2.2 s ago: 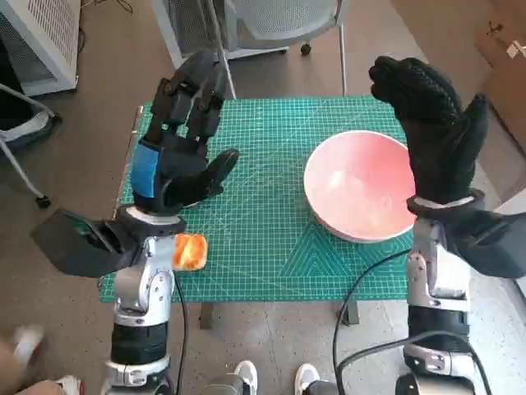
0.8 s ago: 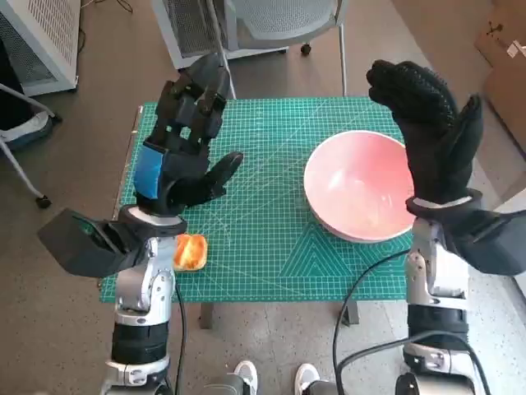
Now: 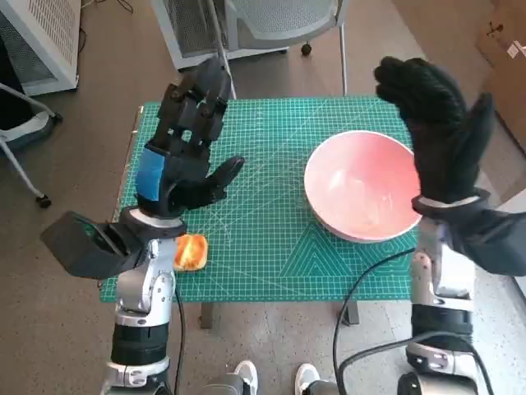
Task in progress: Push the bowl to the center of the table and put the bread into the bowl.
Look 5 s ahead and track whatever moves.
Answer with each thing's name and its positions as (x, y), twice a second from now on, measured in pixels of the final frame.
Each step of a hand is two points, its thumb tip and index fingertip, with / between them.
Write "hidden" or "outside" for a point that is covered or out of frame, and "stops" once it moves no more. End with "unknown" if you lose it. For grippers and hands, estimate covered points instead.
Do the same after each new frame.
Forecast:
pink bowl: (367, 187) (367, 187) (366, 187) (365, 187) (361, 187) (337, 192) (315, 197) (302, 200) (295, 202) (290, 202) (290, 202)
hand on the left: (242, 159)/(219, 59) (242, 160)/(219, 63) (241, 163)/(217, 67) (240, 166)/(215, 70) (236, 168)/(210, 74) (225, 172)/(194, 82) (219, 176)/(185, 86) (215, 179)/(179, 88) (215, 180)/(176, 88) (213, 180)/(175, 88) (209, 179)/(170, 88)
hand on the right: (487, 95)/(413, 62) (524, 109)/(460, 64) (515, 122)/(458, 90) (504, 136)/(456, 116) (485, 148)/(444, 140) (434, 149)/(398, 147) (404, 140)/(369, 142) (389, 130)/(355, 132) (378, 126)/(345, 128) (380, 116)/(345, 118) (400, 92)/(358, 91)

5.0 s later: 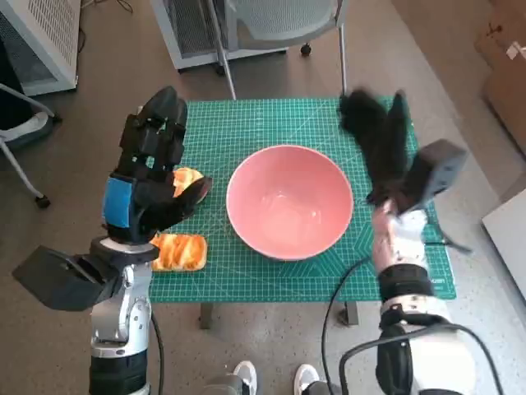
long golden bread: (173, 252) (173, 252) (173, 252) (173, 252) (173, 252) (173, 252) (173, 252) (173, 252) (172, 251) (171, 249) (192, 222)
hand on the left: (209, 179)/(170, 88) (203, 189)/(174, 93) (197, 200)/(178, 99) (190, 220)/(184, 125) (184, 244)/(190, 156) (179, 261)/(195, 181) (177, 267)/(196, 197) (179, 268)/(193, 210) (179, 268)/(191, 221) (177, 264)/(192, 232) (194, 241)/(216, 204)
hand on the right: (400, 92)/(358, 91) (444, 91)/(385, 73) (487, 91)/(412, 55) (494, 92)/(416, 54) (493, 95)/(414, 56) (494, 96)/(415, 58) (501, 96)/(421, 57) (508, 95)/(427, 54) (512, 96)/(431, 55) (509, 102)/(429, 61) (508, 104)/(428, 62)

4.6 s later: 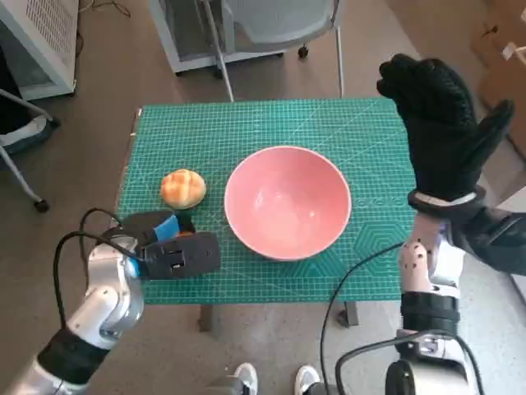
long golden bread: (171, 249) (198, 215) (225, 181) (283, 175) (290, 180) (286, 186) (275, 225) (283, 202) (288, 207) stops
hand on the left: (177, 263)/(192, 234) (198, 236)/(222, 197) (219, 208)/(252, 160) (277, 202)/(307, 159) (290, 202)/(319, 166) (288, 208)/(326, 158) (292, 209)/(324, 142) (256, 202)/(294, 125) (161, 188)/(194, 101) (144, 197)/(172, 122) (179, 210)/(193, 140)
hand on the right: (509, 103)/(429, 62) (508, 104)/(428, 62) (508, 105)/(428, 63) (520, 112)/(436, 68) (524, 121)/(447, 74) (524, 127)/(452, 78) (521, 123)/(441, 79) (514, 125)/(436, 81) (511, 123)/(434, 81) (509, 117)/(431, 76) (510, 112)/(430, 73)

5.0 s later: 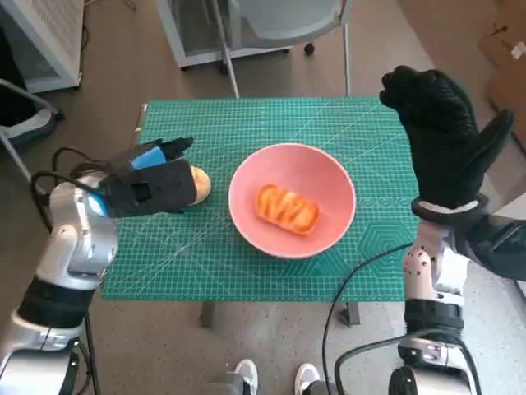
round bread bun: (186, 187) (186, 187) hidden hidden (192, 153) (225, 148) (272, 167) (311, 188) (314, 188) (310, 187) (304, 185)
hand on the left: (179, 210)/(193, 140) (191, 204)/(203, 145) (189, 209)/(203, 162) (186, 207)/(194, 172) (192, 181)/(207, 146) (223, 174)/(246, 131) (261, 191)/(298, 149) (291, 210)/(343, 168) (291, 208)/(343, 154) (296, 205)/(335, 132) (280, 181)/(273, 102)
hand on the right: (510, 112)/(430, 73) (517, 110)/(437, 71) (524, 114)/(442, 74) (524, 116)/(448, 74) (524, 116)/(446, 74) (524, 115)/(448, 71) (523, 117)/(444, 74) (521, 121)/(441, 78) (522, 125)/(443, 82) (517, 125)/(439, 81) (512, 120)/(434, 76)

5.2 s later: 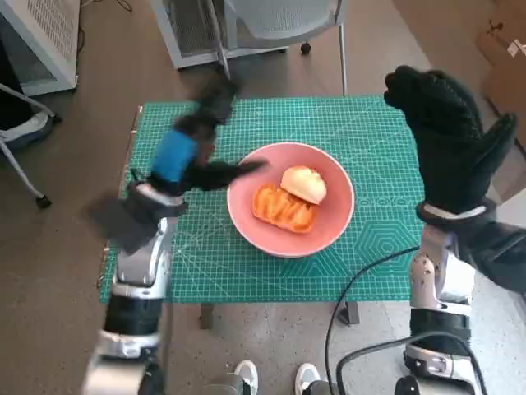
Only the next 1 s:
hand on the left: (267, 163)/(233, 85) (237, 150)/(197, 53) (207, 138)/(161, 22)
hand on the right: (510, 116)/(432, 73) (512, 91)/(432, 50) (514, 66)/(431, 27)

